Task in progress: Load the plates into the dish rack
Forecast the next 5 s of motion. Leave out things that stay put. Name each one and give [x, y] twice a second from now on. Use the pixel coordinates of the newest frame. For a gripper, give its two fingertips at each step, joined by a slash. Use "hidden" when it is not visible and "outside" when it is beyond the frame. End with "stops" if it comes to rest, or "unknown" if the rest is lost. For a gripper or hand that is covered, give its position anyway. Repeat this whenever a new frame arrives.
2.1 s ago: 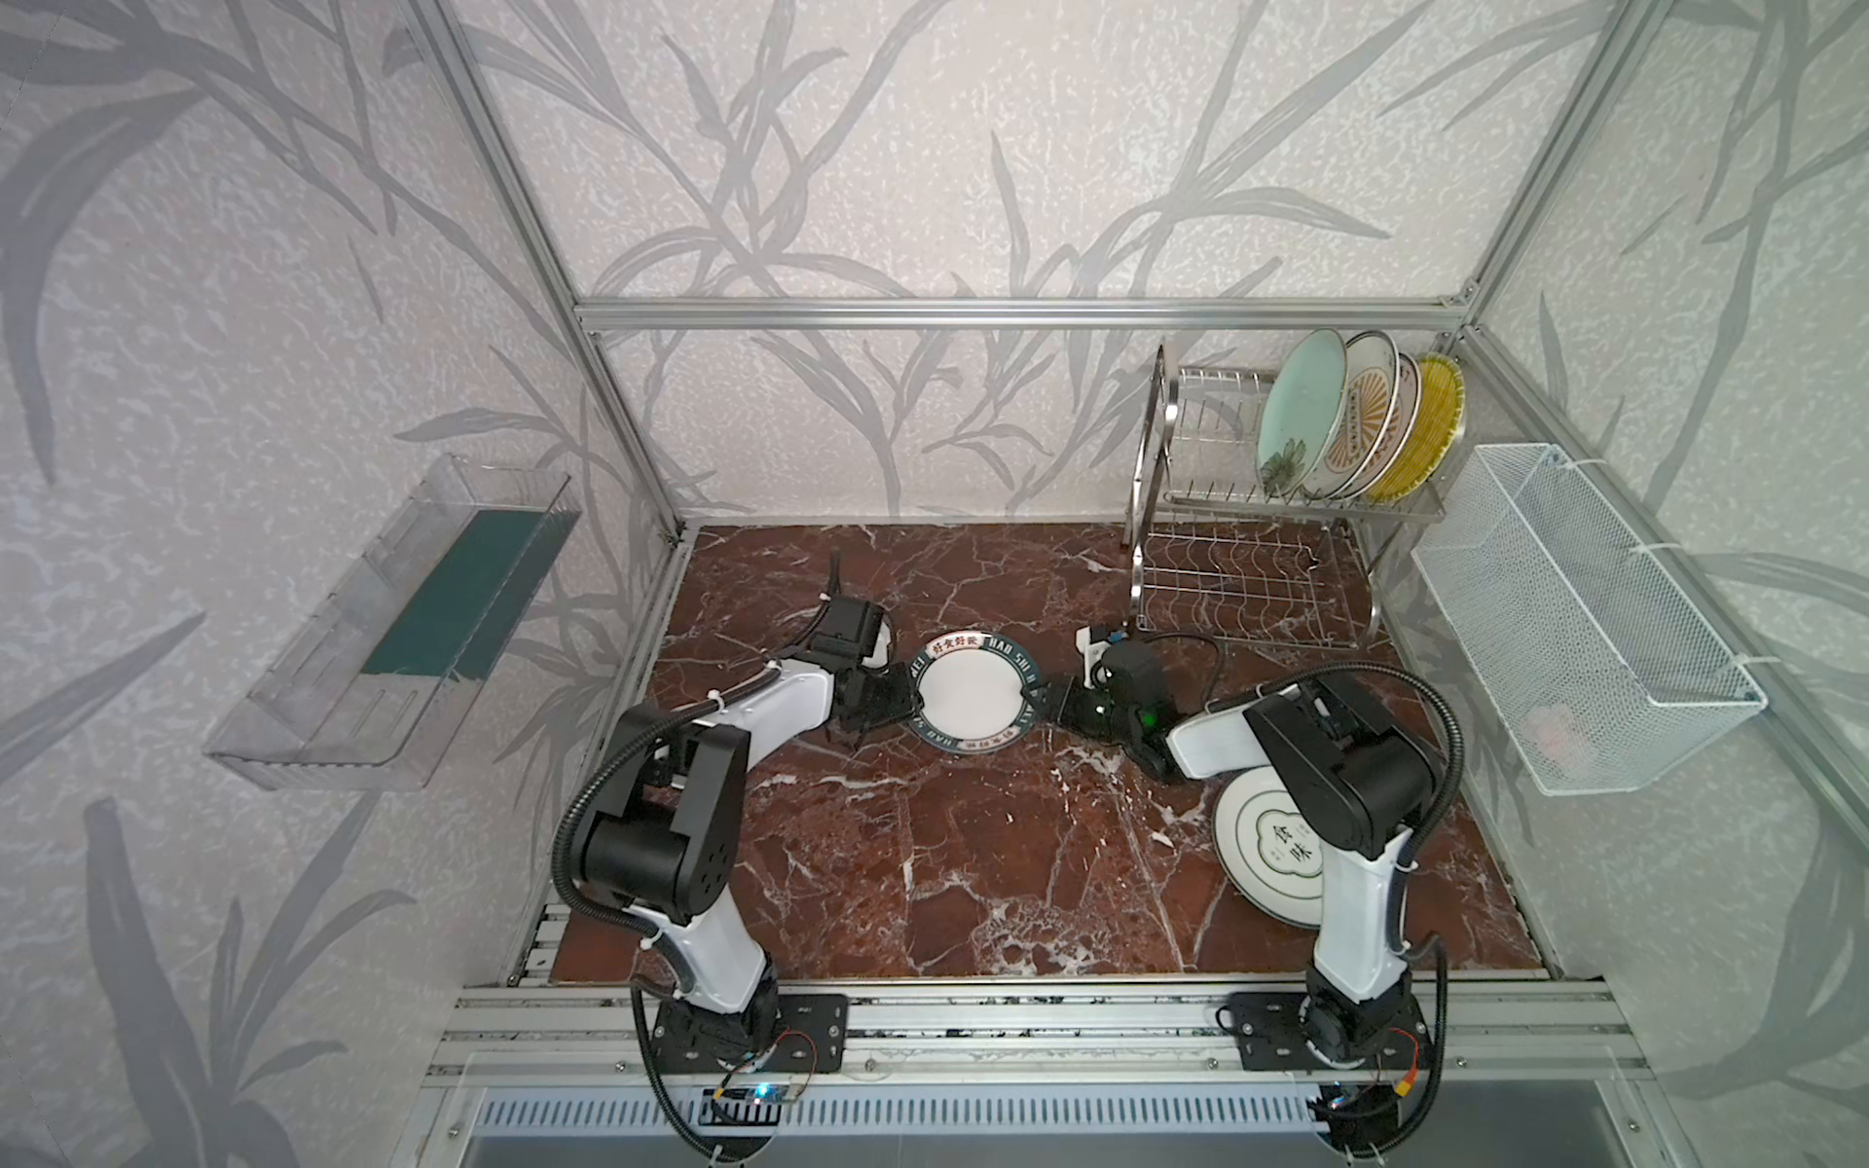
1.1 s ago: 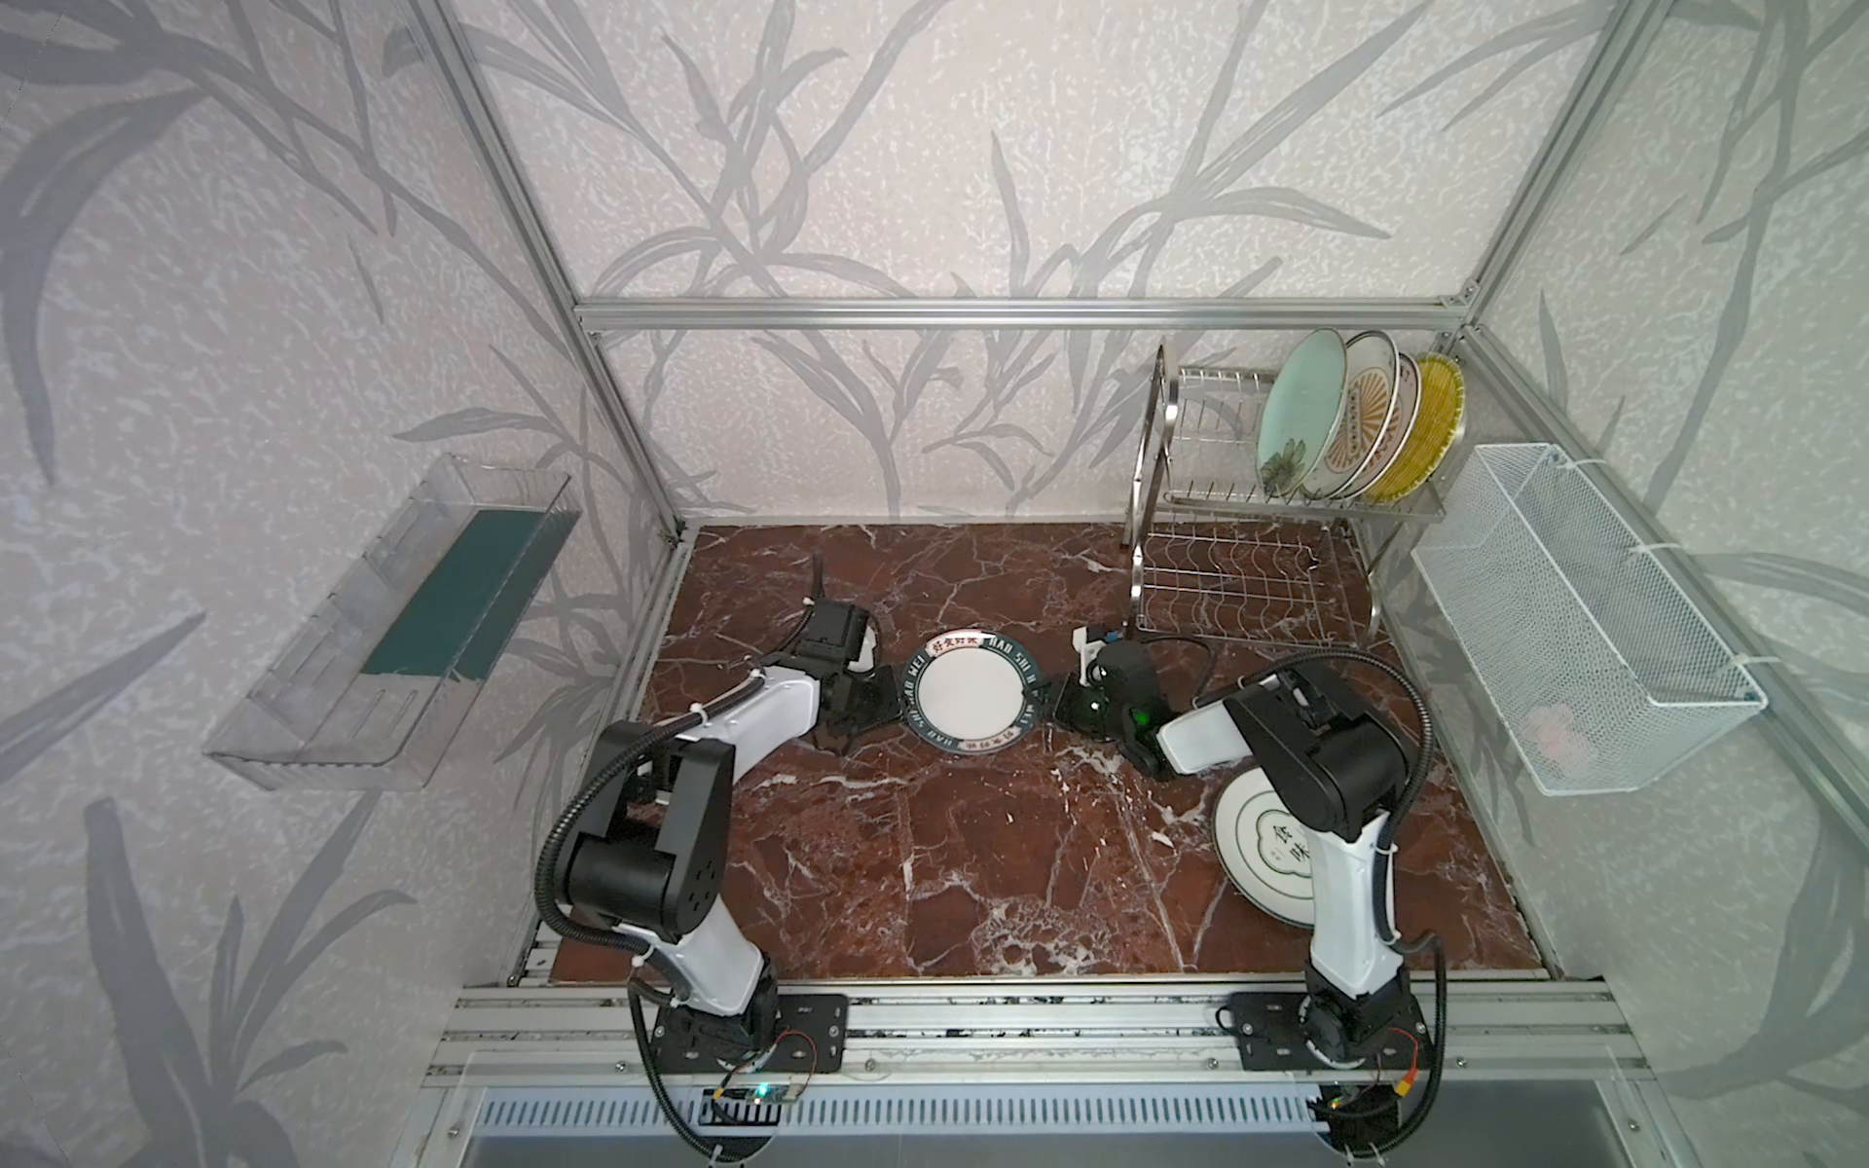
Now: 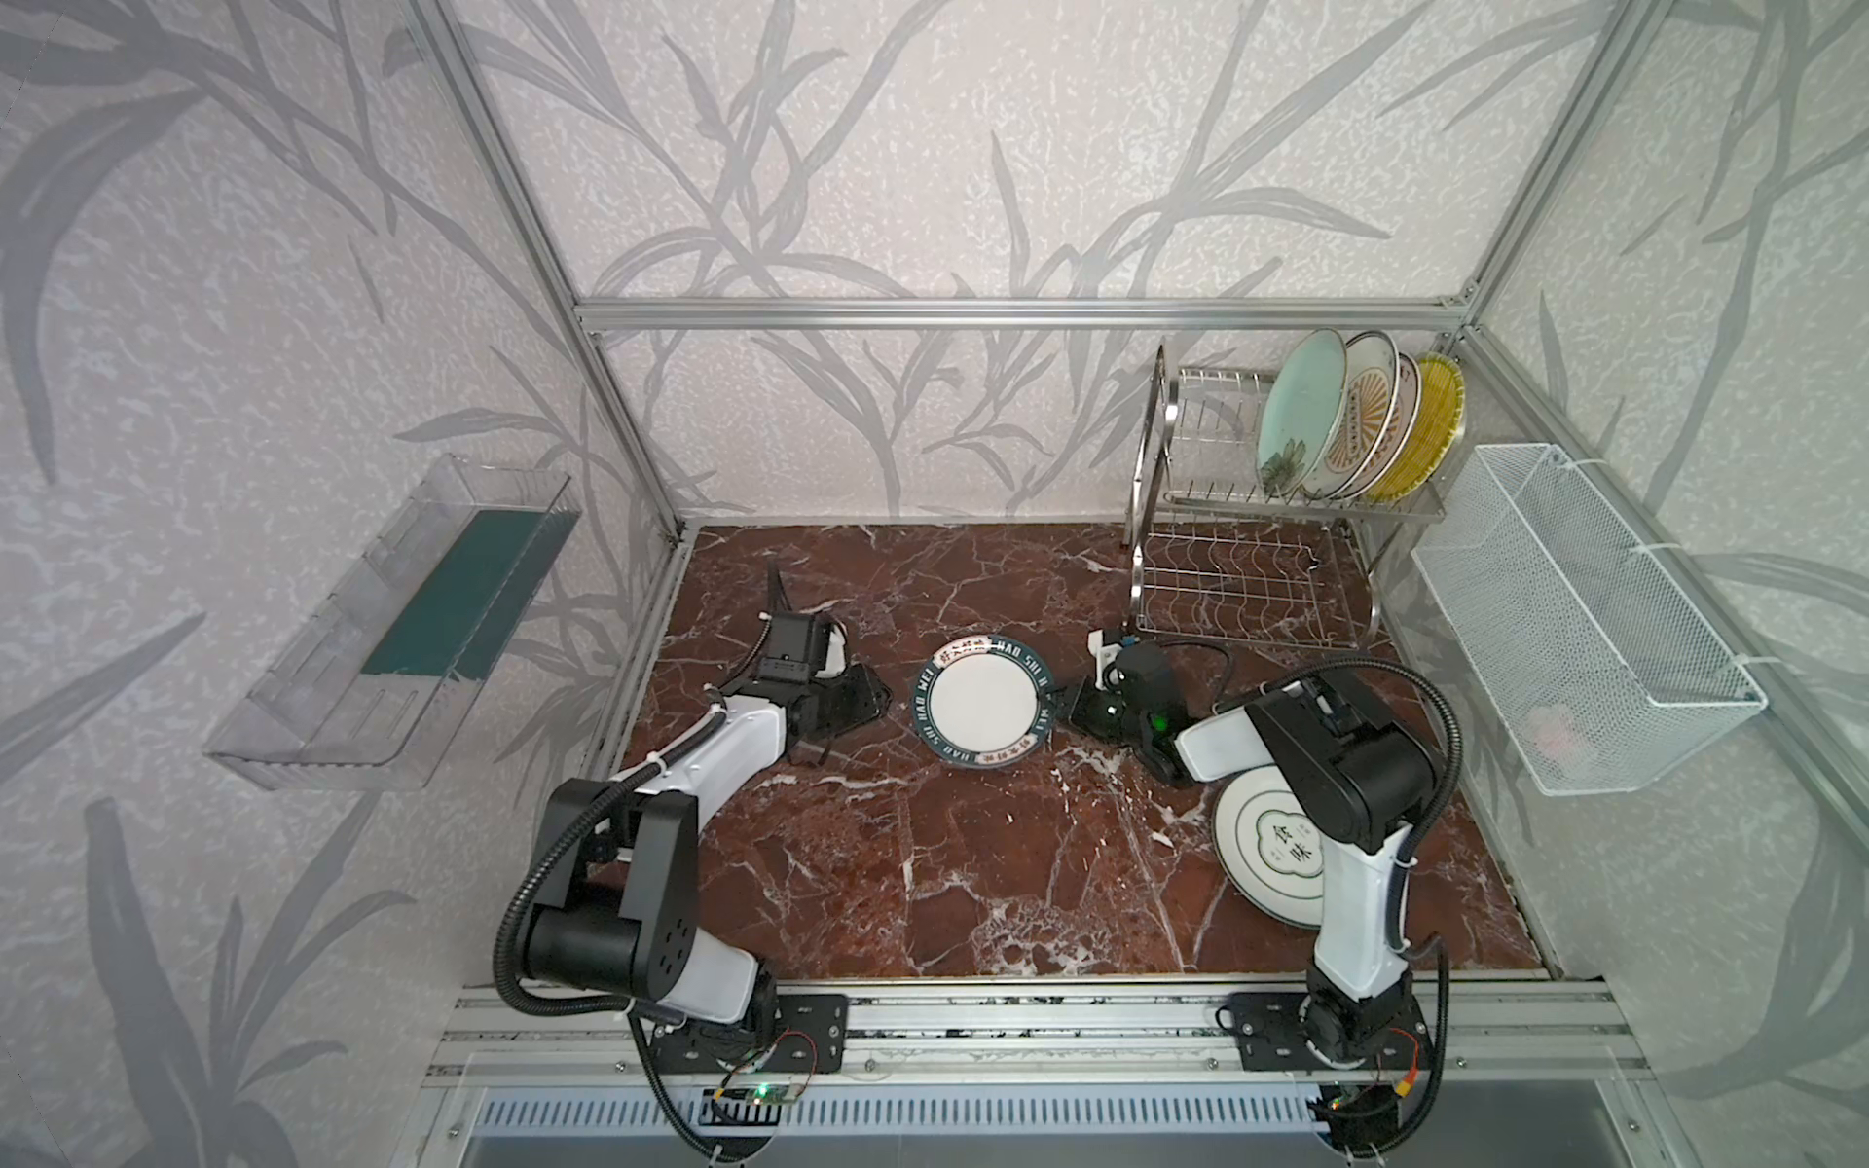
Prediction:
white plate with dark green lettered rim: [984, 701] [979, 697] [973, 694] [970, 691] [970, 689] [975, 684] [983, 675] [991, 666] stops
robot's left gripper: [869, 707]/[892, 697] [888, 693]/[909, 683] [896, 688]/[915, 678] [912, 682]/[925, 675] [918, 679]/[926, 675] [926, 669]/[926, 668] [933, 665]/[934, 665] [940, 656]/[940, 656] stops

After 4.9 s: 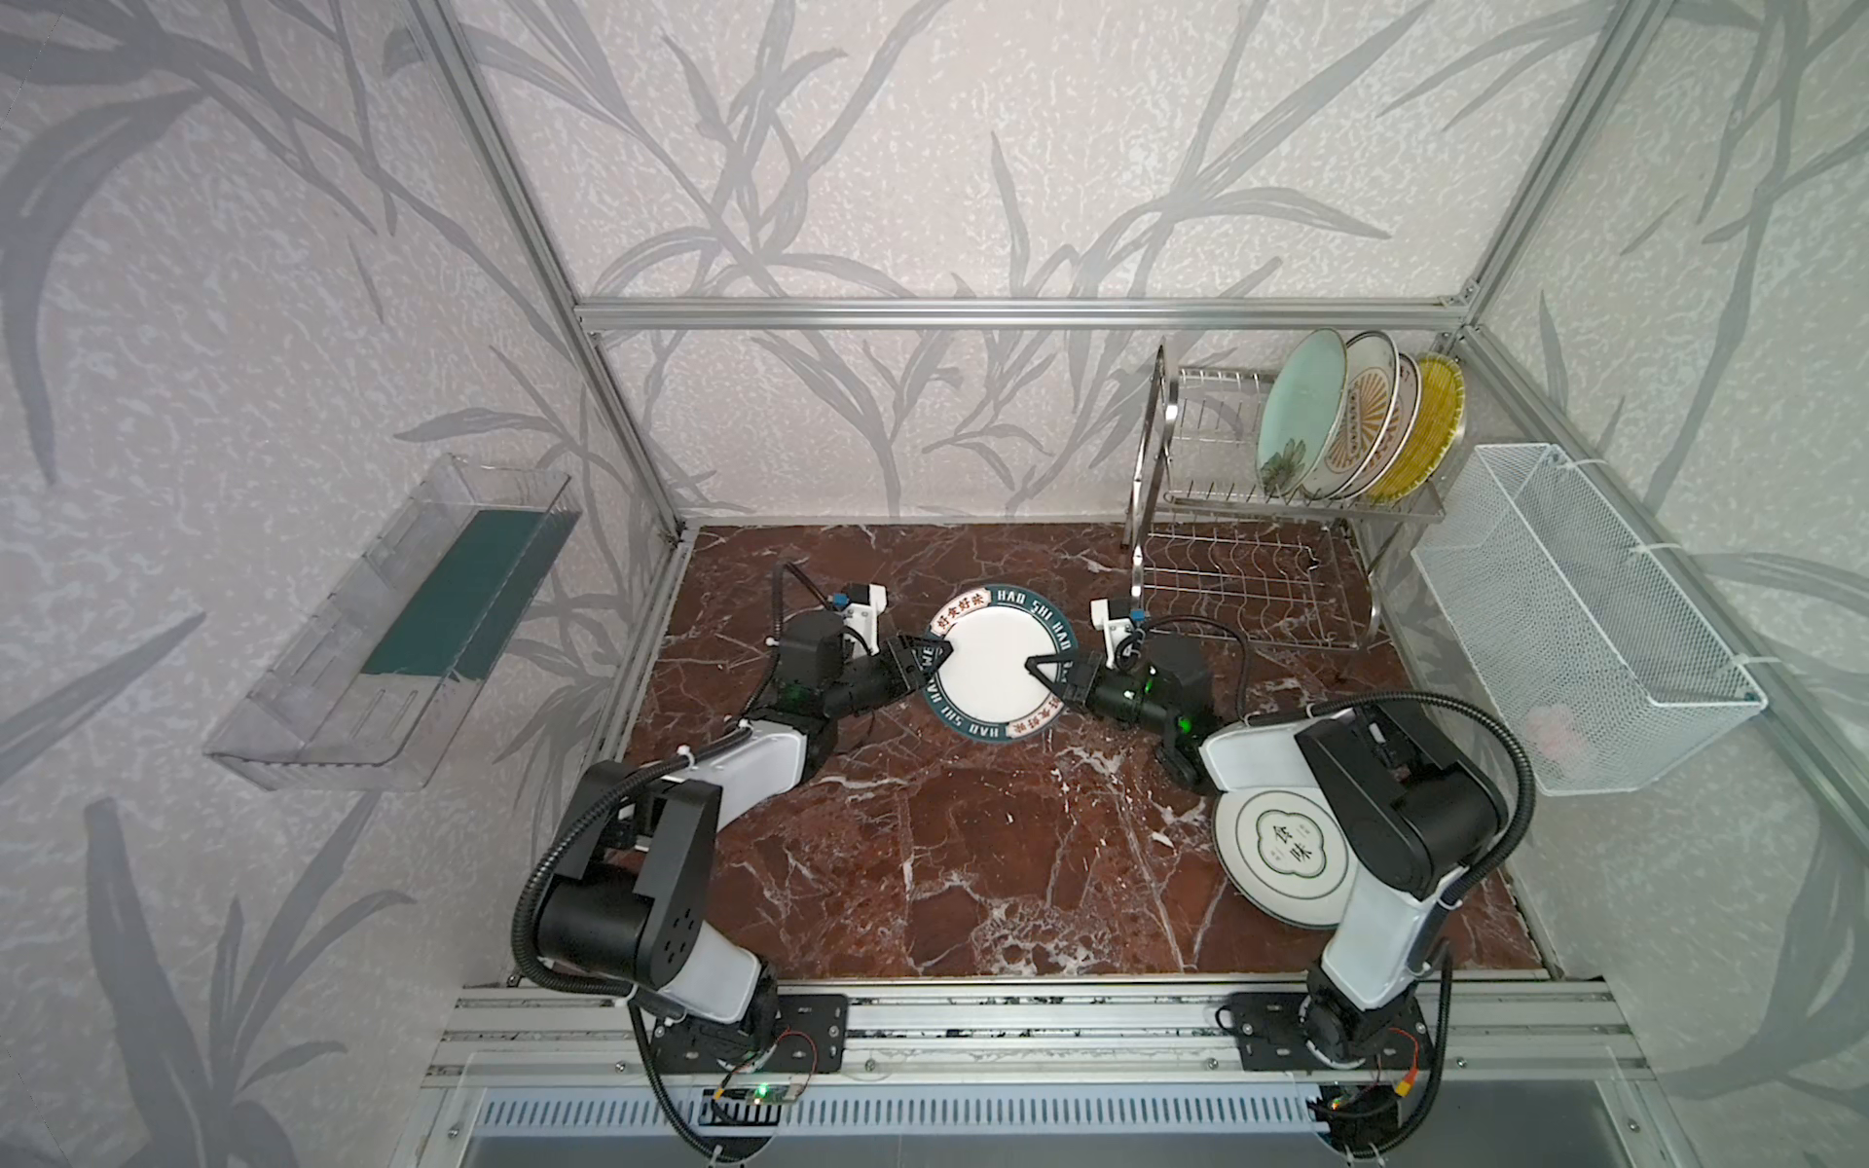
white plate with dark green lettered rim: [999, 663] [1016, 648] [1089, 520] [1145, 463] [1200, 407] [1250, 365] [1282, 350] [1276, 371] [1253, 391] [1250, 406] [1250, 413]
robot's right gripper: [1028, 662]/[1030, 665] [1046, 646]/[1050, 648] [1118, 523]/[1122, 524] [1191, 441]/[1197, 441] [1257, 366]/[1266, 368] [1282, 373]/[1293, 375] [1315, 361]/[1327, 364] [1303, 373]/[1315, 376] [1282, 387]/[1294, 387] [1275, 399]/[1287, 399] [1267, 401]/[1288, 402]

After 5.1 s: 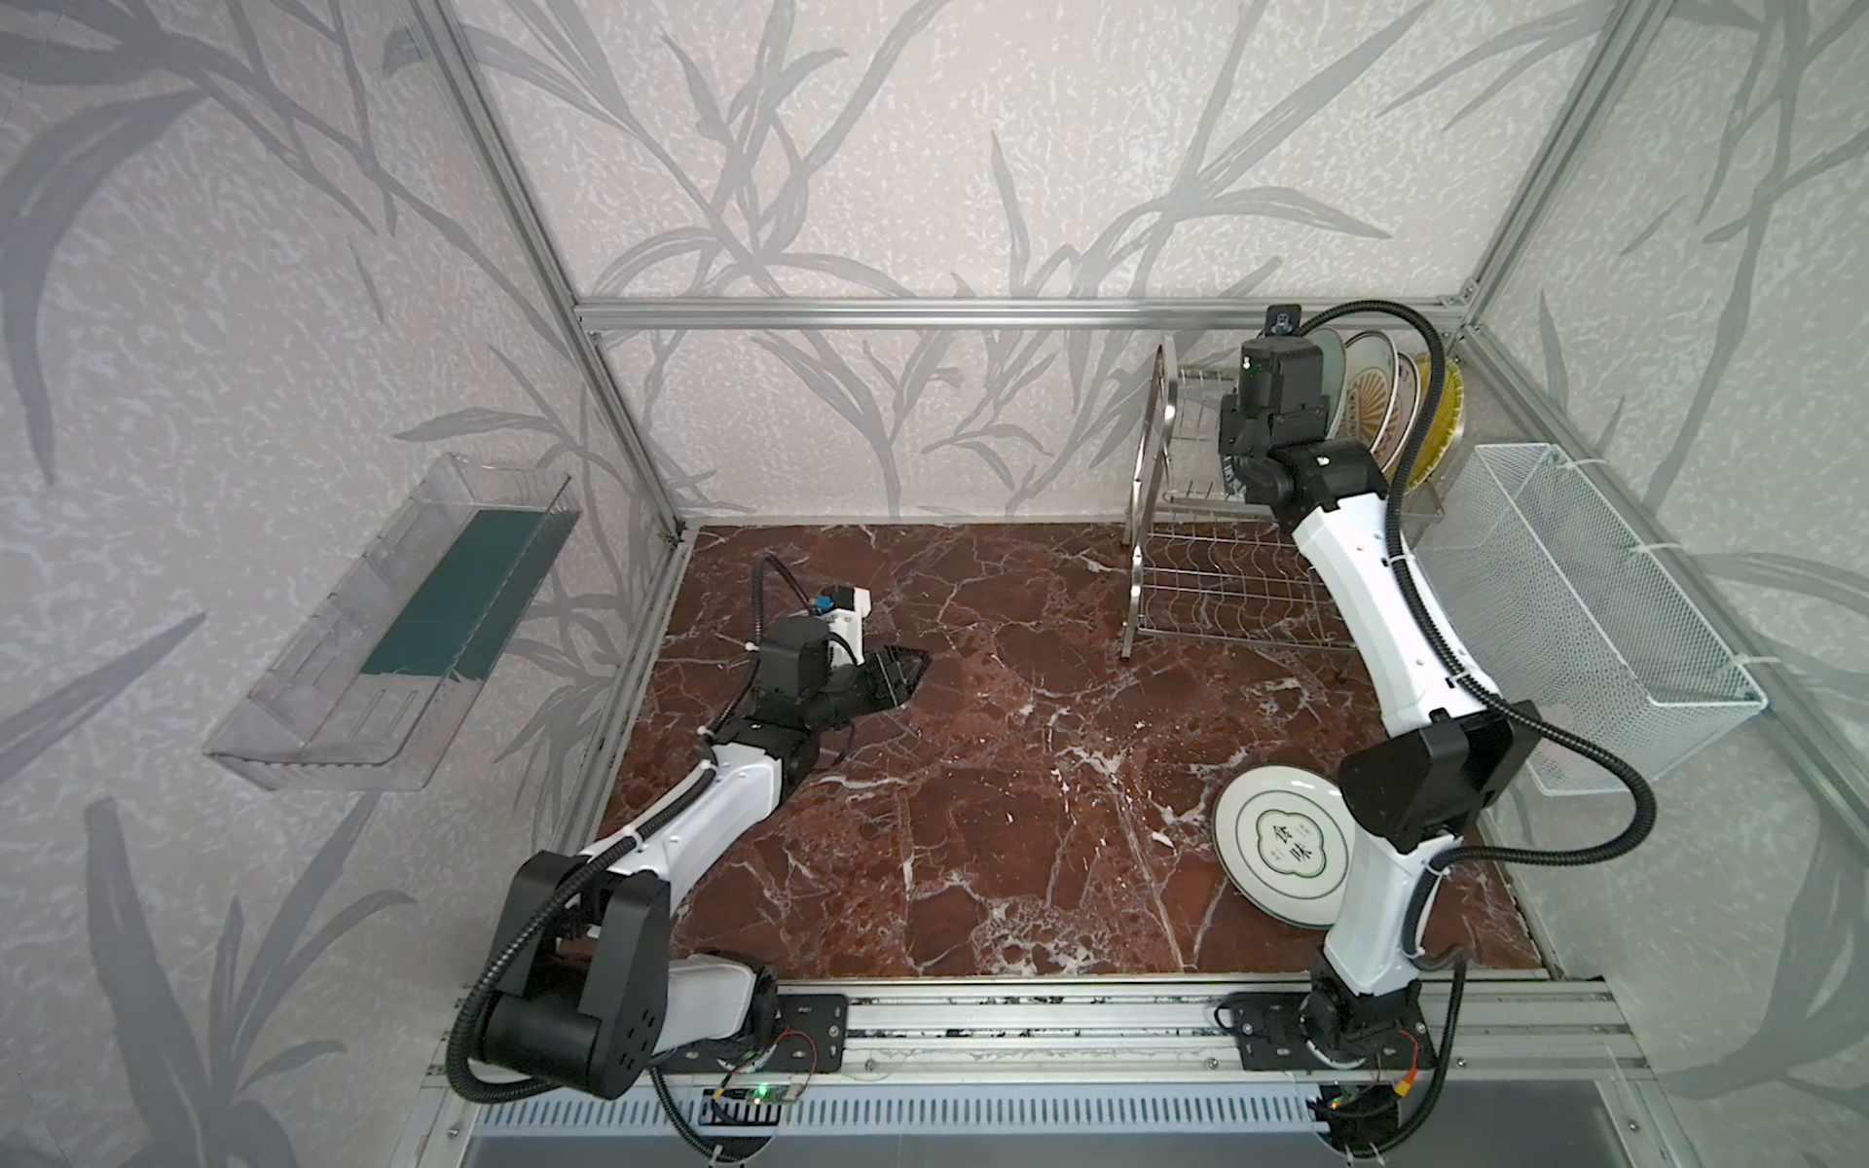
robot's left gripper: [915, 662]/[929, 658] [915, 661]/[929, 658] [915, 663]/[930, 659] [914, 663]/[931, 658] [914, 663]/[931, 658] [917, 670]/[934, 665] [998, 724]/[1014, 719] [1108, 747]/[1123, 744] [1175, 785]/[1194, 784] [1201, 805]/[1221, 807] [1216, 821]/[1229, 822]
robot's right gripper: [1265, 400]/[1290, 401] [1244, 400]/[1297, 400] [1245, 385]/[1320, 387] [1276, 368]/[1357, 370] [1256, 395]/[1329, 388] [1201, 508]/[1251, 497] [1175, 632]/[1215, 628] [1226, 661]/[1262, 671] [1269, 671]/[1303, 687] [1282, 677]/[1315, 694] [1288, 679]/[1320, 697]

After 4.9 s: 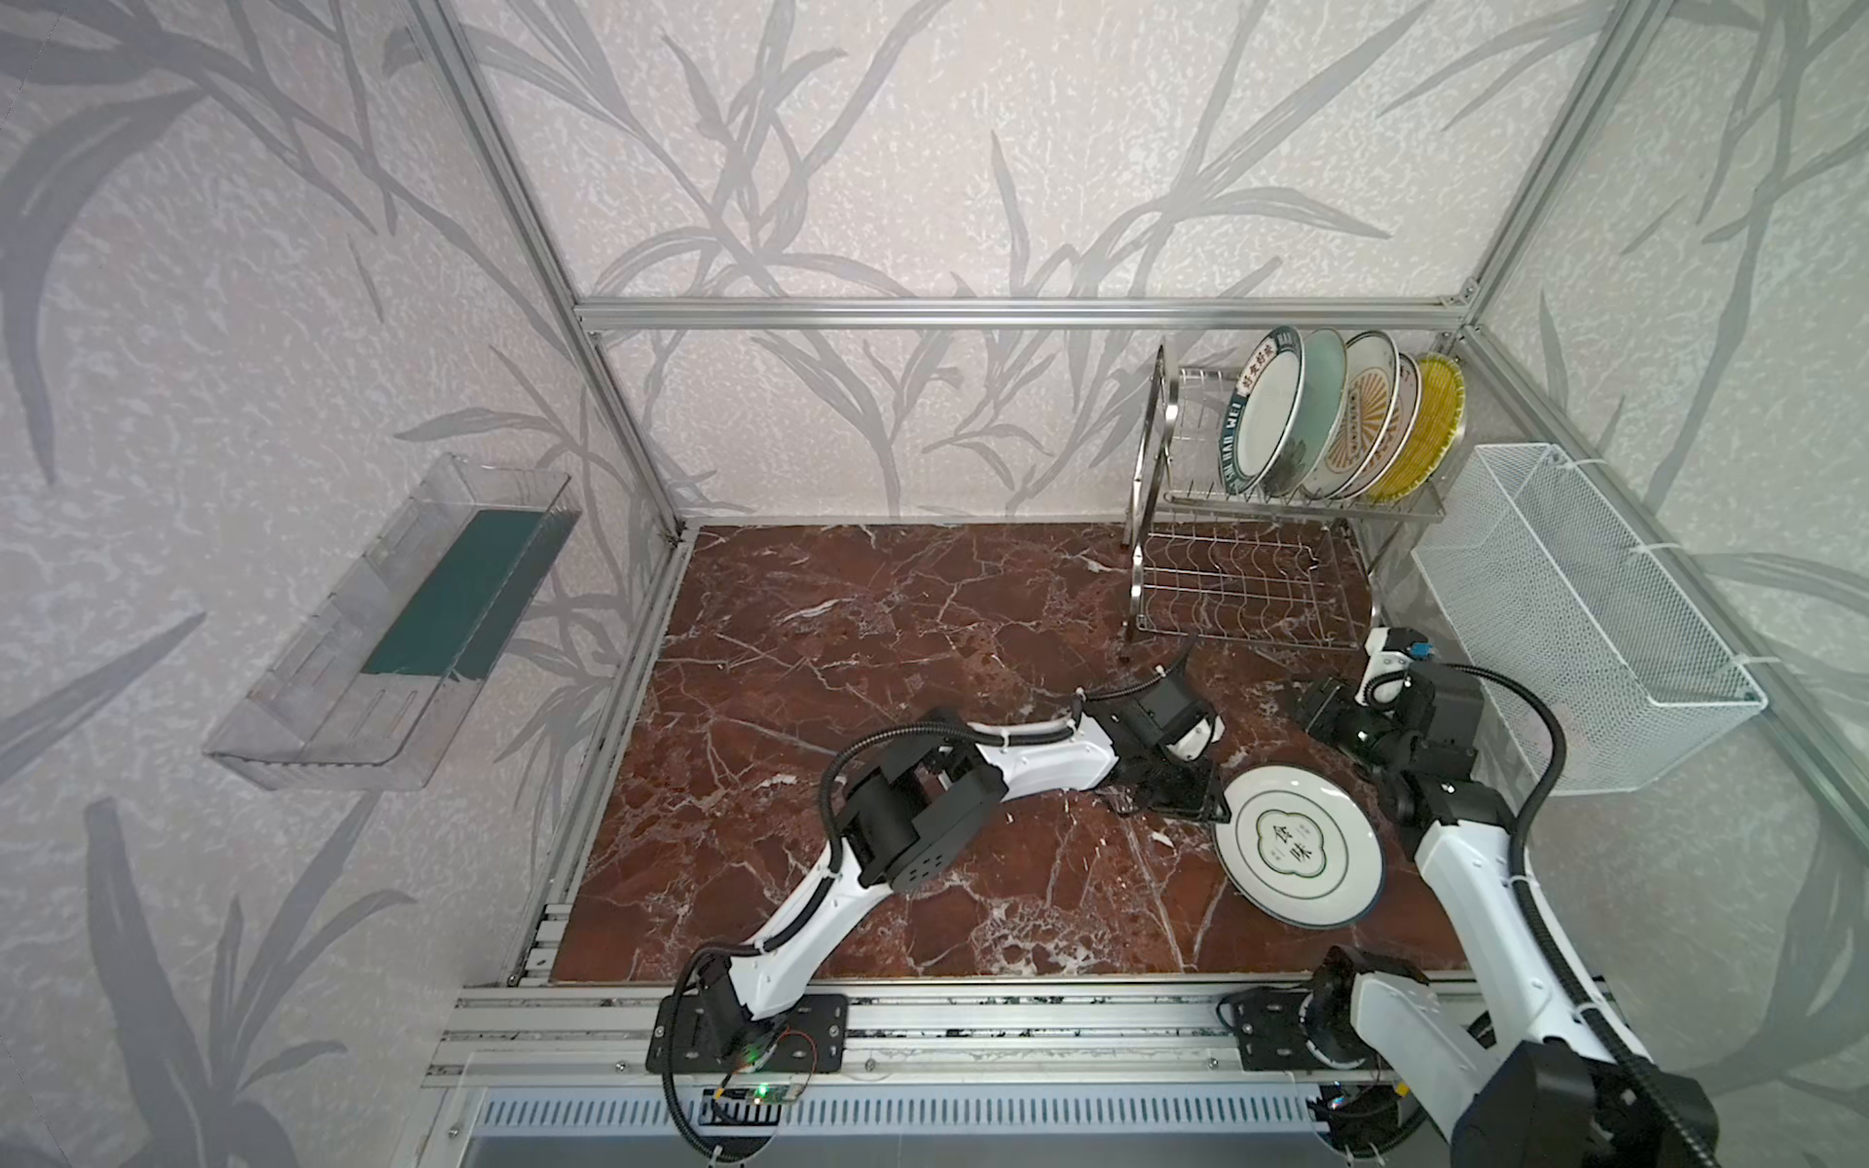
white plate with black central emblem: [1297, 844] [1300, 844] [1276, 847] [1197, 809] [1104, 771] [1075, 756] [1076, 756] [1082, 756] [1089, 753] [1089, 736] [1085, 710]
robot's left gripper: [1214, 818]/[1230, 820] [1220, 825]/[1225, 826] [1200, 810]/[1202, 810] [1127, 779]/[1128, 779] [1036, 753]/[1037, 753] [1011, 743]/[1012, 743] [1008, 746]/[1015, 745] [1019, 744]/[1023, 743] [1031, 740]/[1031, 740] [1031, 725]/[1031, 725] [1021, 705]/[1021, 705]
robot's right gripper: [1286, 679]/[1318, 696] [1291, 681]/[1322, 698] [1291, 681]/[1321, 698] [1286, 683]/[1315, 700] [1255, 685]/[1284, 700] [1218, 689]/[1246, 700] [1198, 694]/[1225, 704] [1182, 704]/[1209, 713] [1182, 702]/[1209, 711] [1181, 702]/[1209, 711] [1166, 703]/[1192, 712]

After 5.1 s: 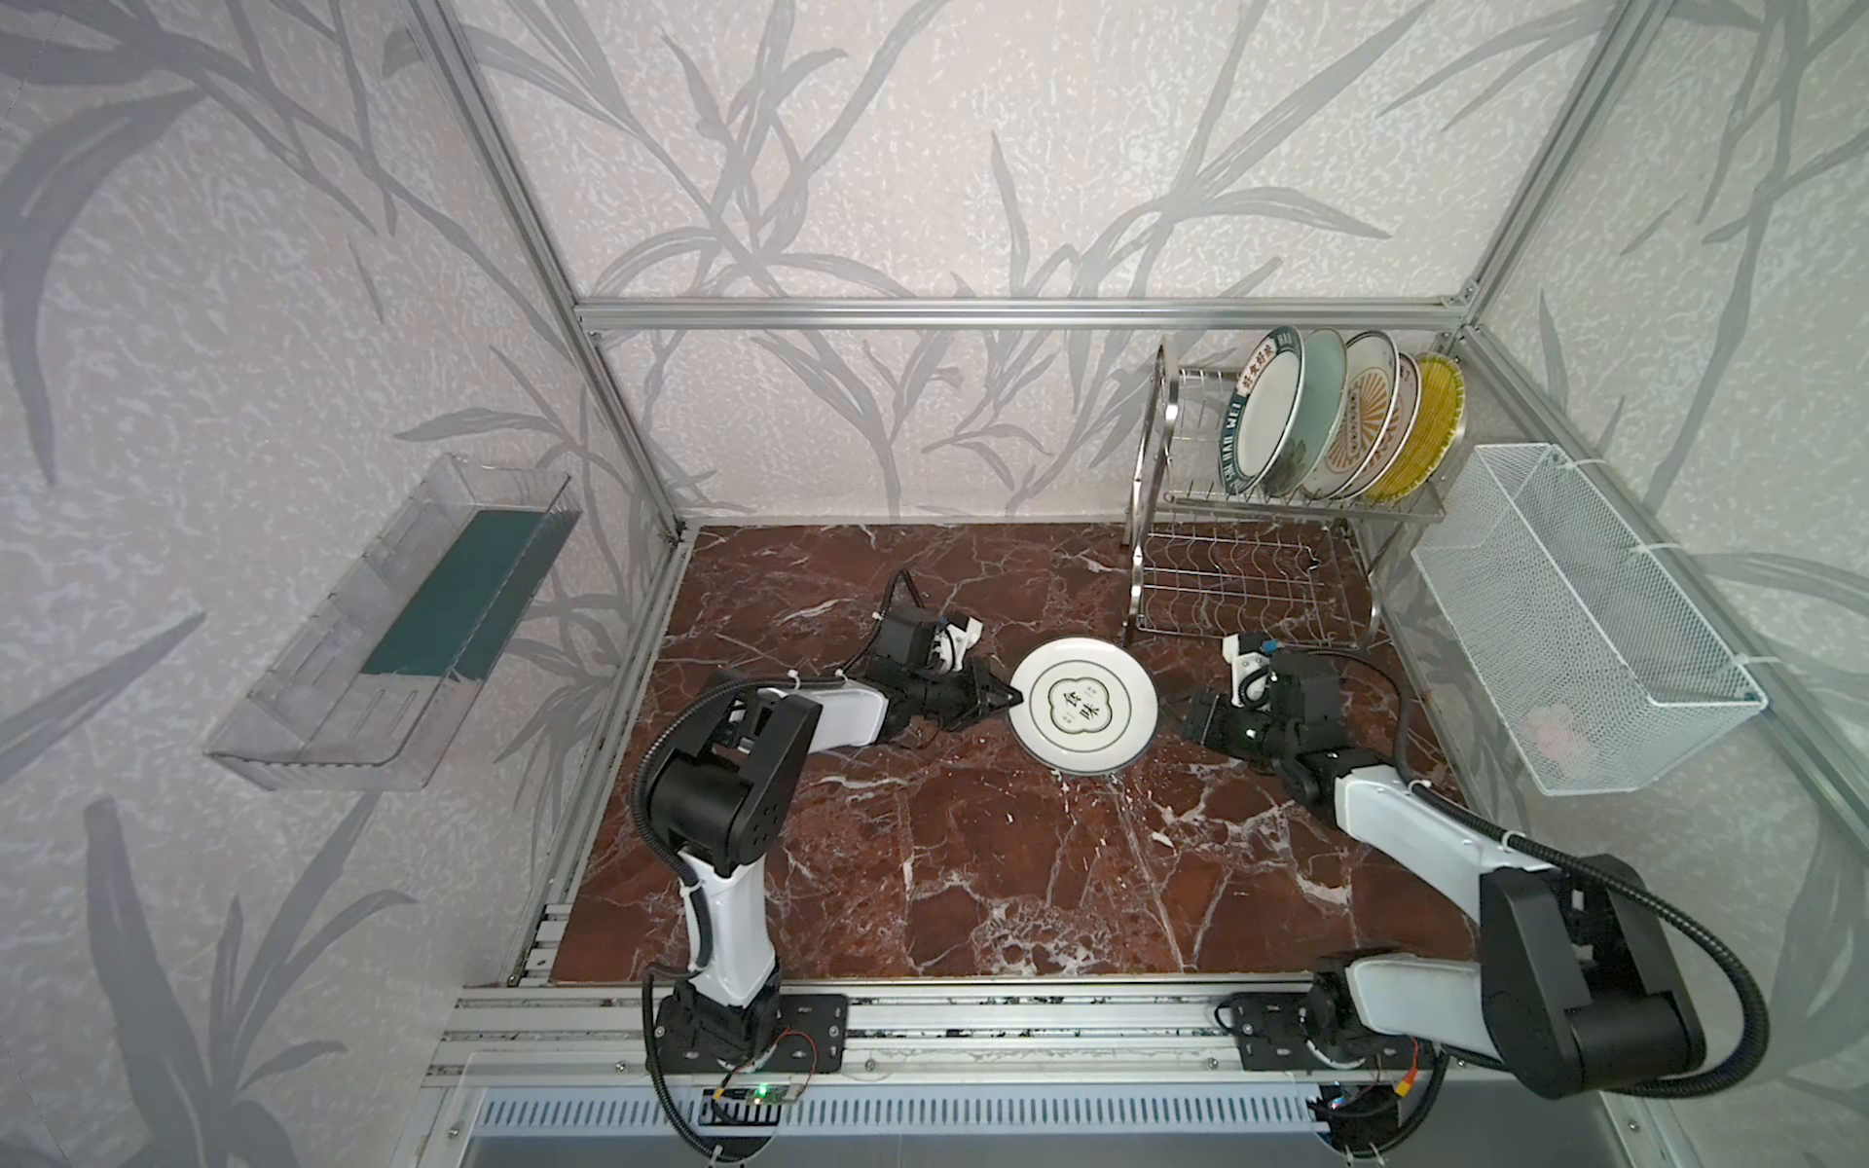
white plate with black central emblem: [1083, 704] [1088, 696] [1089, 693] [1091, 687] [1093, 678] [1095, 669] [1142, 602] [1177, 514] [1200, 460] [1223, 405] [1238, 362]
robot's left gripper: [1022, 699]/[1022, 699] [1025, 693]/[1025, 693] [1026, 686]/[1026, 686] [1023, 686]/[1023, 686] [1020, 689]/[1022, 687] [1004, 680]/[1017, 672] [978, 677]/[993, 671] [962, 686]/[980, 681] stops
robot's right gripper: [1160, 704]/[1187, 713] [1134, 705]/[1155, 712] [1111, 699]/[1124, 706] [1106, 694]/[1113, 699] [1106, 689]/[1111, 692] [1122, 668]/[1127, 670] [1170, 602]/[1178, 603] [1209, 517]/[1218, 517] [1274, 392]/[1286, 392] [1292, 358]/[1305, 359] [1262, 369]/[1274, 371]

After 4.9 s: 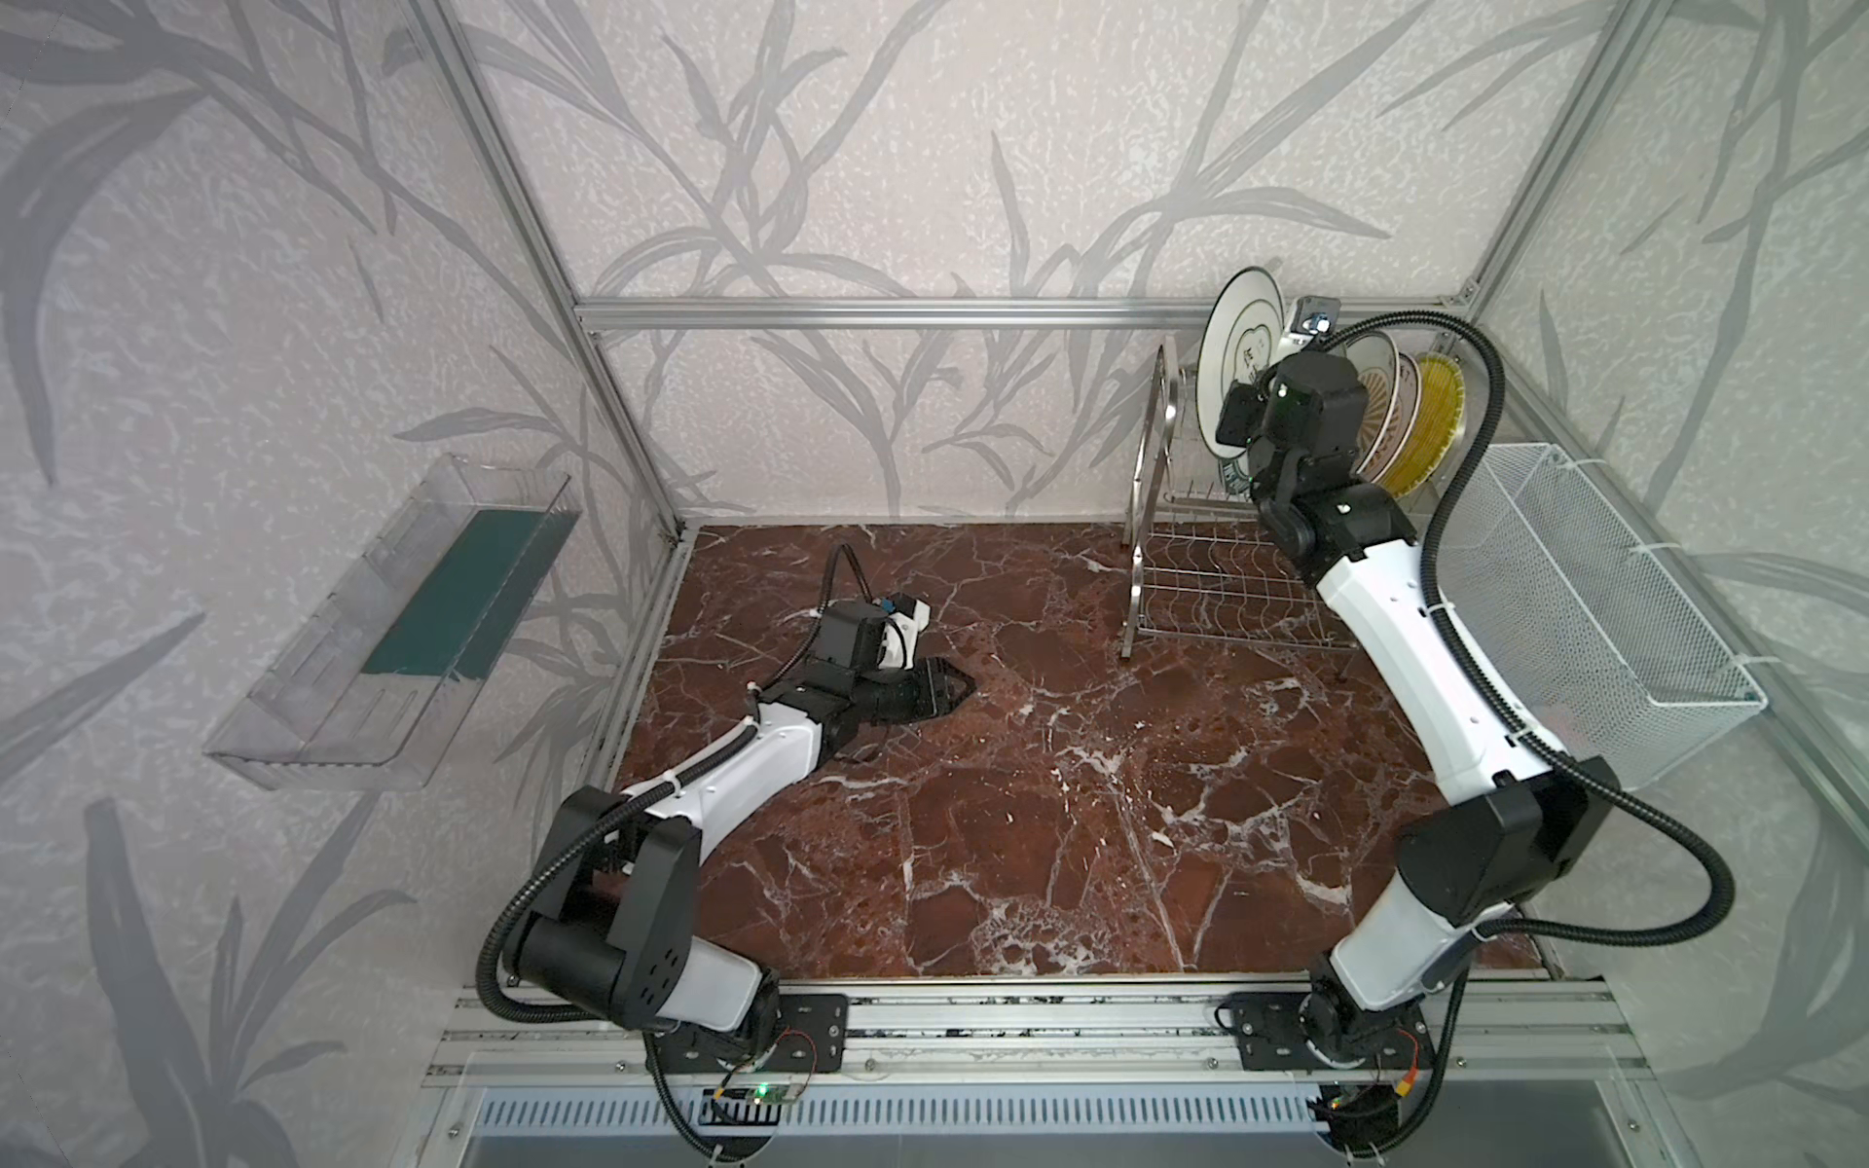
white plate with black central emblem: [1241, 362] [1220, 378] [1200, 401] [1200, 403] stops
robot's right gripper: [1268, 369]/[1281, 371] [1238, 383]/[1250, 384] [1232, 398]/[1243, 399] [1230, 401]/[1241, 402] [1228, 411]/[1240, 412] [1226, 411]/[1237, 412] [1223, 410]/[1234, 412] [1210, 421]/[1237, 424] [1200, 423]/[1247, 427] [1189, 420]/[1251, 424] [1187, 399]/[1258, 401]

